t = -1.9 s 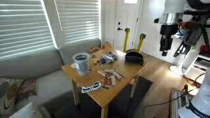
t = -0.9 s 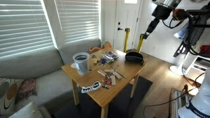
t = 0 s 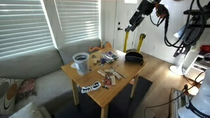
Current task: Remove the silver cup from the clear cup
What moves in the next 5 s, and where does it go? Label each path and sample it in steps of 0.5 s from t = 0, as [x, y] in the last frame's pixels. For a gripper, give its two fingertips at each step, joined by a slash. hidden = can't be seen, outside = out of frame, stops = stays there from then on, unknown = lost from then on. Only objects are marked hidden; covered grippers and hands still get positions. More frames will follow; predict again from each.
clear plastic cup: [82, 63] [82, 63] [82, 63] [82, 63] [82, 63] [82, 63] [81, 63] [89, 51] [95, 44] [101, 41] hidden
silver cup: [82, 64] [82, 64] [82, 64] [82, 64] [82, 64] [82, 64] [82, 64] [89, 52] [95, 44] [101, 42] hidden
gripper: [132, 31]/[128, 31] [115, 41]/[105, 42] [104, 48]/[94, 50] [102, 47]/[92, 48] [95, 52]/[89, 53] [89, 53]/[86, 54] [88, 54]/[88, 54] [93, 42]/[93, 42] [99, 35]/[98, 35] [103, 33]/[103, 34] [110, 36]/[110, 36]

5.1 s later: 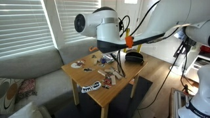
clear plastic cup: hidden [115, 38] [117, 37] [114, 39] hidden [111, 33] [109, 33] [99, 39] [90, 47] [84, 52] [84, 52]
silver cup: hidden hidden hidden [113, 59] [116, 64] stops
purple ball: hidden hidden hidden hidden [82, 61] [79, 60] [74, 59] [69, 64] hidden hidden hidden
gripper: [111, 34]/[111, 35] [111, 37]/[111, 37] [110, 36]/[110, 37] [106, 38]/[107, 38] [109, 29]/[109, 30] [115, 22]/[115, 23] [112, 23]/[112, 23] [101, 29]/[101, 30] [93, 36]/[93, 36] [89, 45]/[88, 45] [90, 43]/[90, 43]

